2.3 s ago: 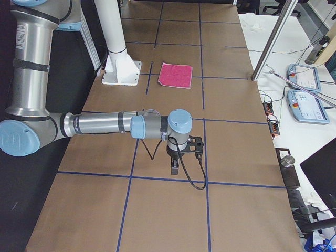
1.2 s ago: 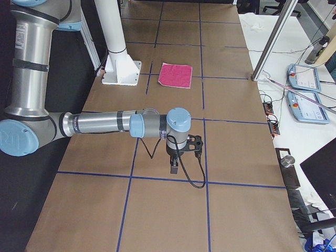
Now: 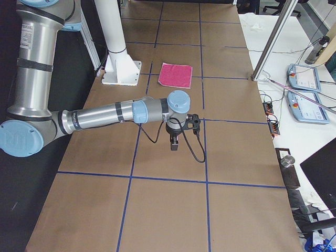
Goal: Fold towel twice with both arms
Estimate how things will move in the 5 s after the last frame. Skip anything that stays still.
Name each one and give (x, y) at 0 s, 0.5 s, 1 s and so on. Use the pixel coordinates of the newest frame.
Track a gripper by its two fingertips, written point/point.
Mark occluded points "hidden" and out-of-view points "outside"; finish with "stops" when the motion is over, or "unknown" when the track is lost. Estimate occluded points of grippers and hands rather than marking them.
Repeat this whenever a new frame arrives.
robot's left gripper: outside (182, 6)/(182, 9) (181, 18)/(184, 20) (177, 36)/(180, 39) (171, 48)/(174, 54) (170, 50)/(173, 55) (169, 50)/(172, 56) (169, 51)/(171, 57) (164, 55)/(167, 61) (161, 59)/(164, 64) (161, 61)/(163, 65)
robot's right gripper: (172, 131)/(173, 147) (171, 107)/(171, 121) (169, 86)/(165, 98) (161, 73)/(156, 82) (159, 76)/(154, 82) (160, 79)/(155, 85) (159, 81)/(157, 84) stops

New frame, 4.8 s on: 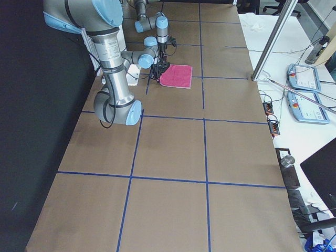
robot's left gripper: (161, 61)/(163, 65) (161, 62)/(163, 66) (162, 64)/(163, 65) (162, 64)/(162, 64) (160, 62)/(160, 62) (164, 61)/(164, 61) (173, 62)/(173, 62) (180, 61)/(180, 61) (182, 63)/(182, 63) (184, 64)/(184, 64) (185, 64)/(185, 64)
robot's right gripper: (158, 83)/(158, 83) (158, 82)/(158, 82) (158, 82)/(158, 82) (158, 82)/(158, 82) (157, 79)/(157, 79) (165, 78)/(165, 78) (176, 77)/(176, 77) (182, 80)/(182, 80) (186, 81)/(186, 81) stops

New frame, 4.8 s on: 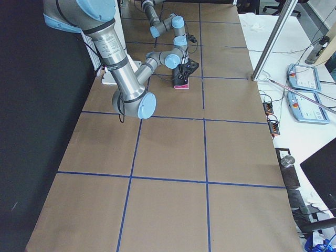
robot's left gripper: (185, 64)/(185, 64) (184, 63)/(186, 65) (186, 61)/(190, 63) (187, 58)/(192, 61) (187, 58)/(191, 61) (182, 60)/(186, 63) (174, 63)/(179, 66) (172, 65)/(177, 68) (173, 66)/(175, 68) (175, 66)/(175, 66) (179, 66)/(179, 66)
robot's right gripper: (186, 83)/(186, 83) (187, 82)/(186, 83) (187, 79)/(182, 84) (175, 79)/(171, 84) (176, 80)/(171, 85) (182, 79)/(176, 84) (187, 75)/(179, 82) (187, 75)/(179, 82) (187, 75)/(179, 83) (188, 76)/(180, 83) (190, 82)/(181, 90)

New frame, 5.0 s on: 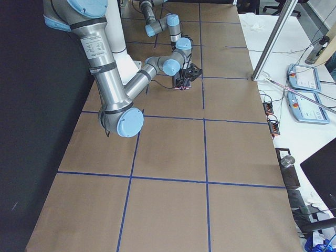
robot's left gripper: (179, 66)/(179, 66) (182, 73)/(182, 73) (180, 80)/(180, 80) (178, 84)/(179, 85) (175, 75)/(179, 79) (178, 55)/(180, 59) (181, 34)/(180, 40) (187, 15)/(183, 20) outside/(183, 3) outside outside
robot's right gripper: (190, 82)/(181, 90) (190, 89)/(182, 97) (190, 90)/(181, 98) (190, 91)/(181, 99) (190, 90)/(181, 99) (194, 95)/(186, 105) (193, 107)/(188, 120) (188, 121)/(186, 136) (182, 136)/(182, 153) (174, 151)/(175, 169) (172, 152)/(174, 170)

